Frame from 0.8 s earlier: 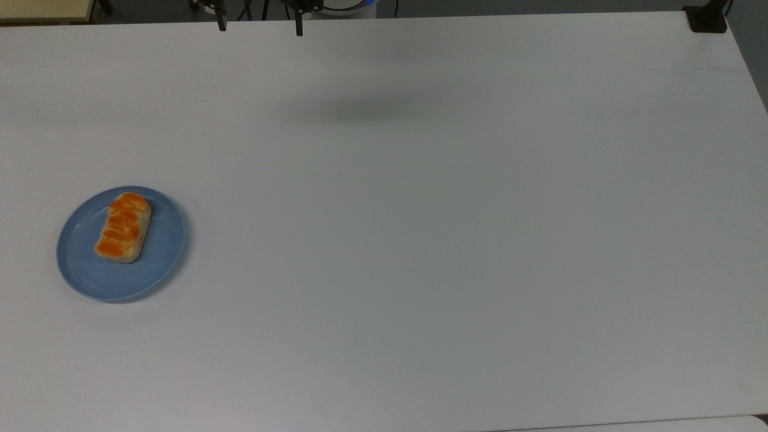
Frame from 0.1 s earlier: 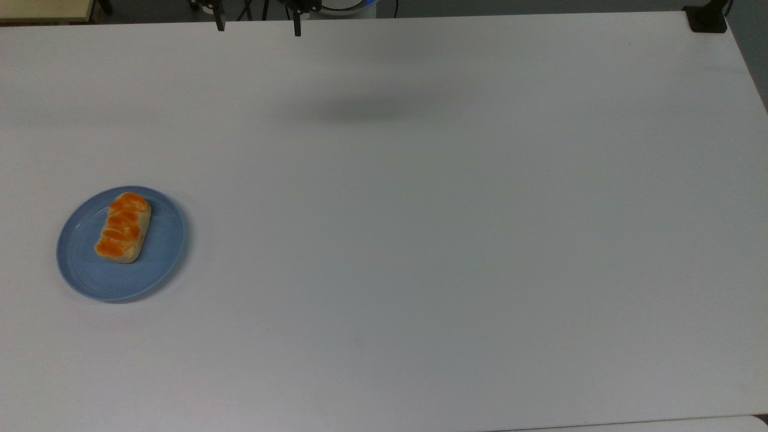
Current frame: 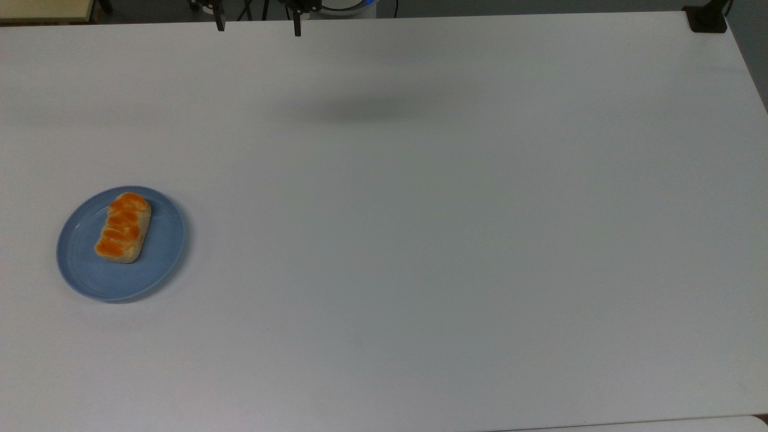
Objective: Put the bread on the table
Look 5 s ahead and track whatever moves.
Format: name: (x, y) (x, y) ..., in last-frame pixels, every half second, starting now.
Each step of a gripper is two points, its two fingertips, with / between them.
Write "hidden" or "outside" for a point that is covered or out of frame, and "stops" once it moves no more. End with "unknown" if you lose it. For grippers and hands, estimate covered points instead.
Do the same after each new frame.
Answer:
golden bread roll: (124, 228) (124, 228) (124, 228) (124, 228) (124, 228) (124, 228) (124, 228) (114, 227) (122, 214) (184, 194) (260, 206)
gripper: (225, 27)/(294, 32) (218, 29)/(288, 35) (172, 28)/(244, 40) (105, 64)/(165, 85) (78, 141)/(129, 165) (88, 188)/(140, 209) (96, 209)/(147, 228) (103, 222)/(141, 238) (110, 216)/(120, 220) (182, 182)/(194, 185) (266, 203)/(278, 204)

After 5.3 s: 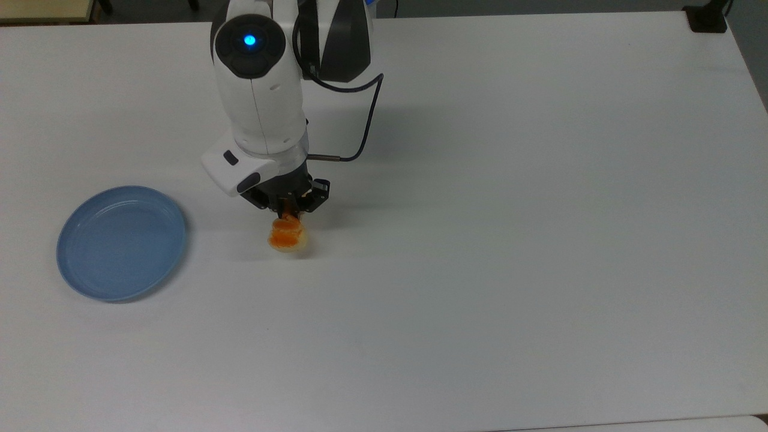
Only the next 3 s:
golden bread roll: (289, 221) (302, 229) stops
gripper: (282, 218)/(294, 219) (284, 229)/(314, 230) (266, 223)/(320, 226) (221, 132)/(281, 145) (188, 13)/(251, 33) outside/(256, 5) (187, 9)/(256, 18)

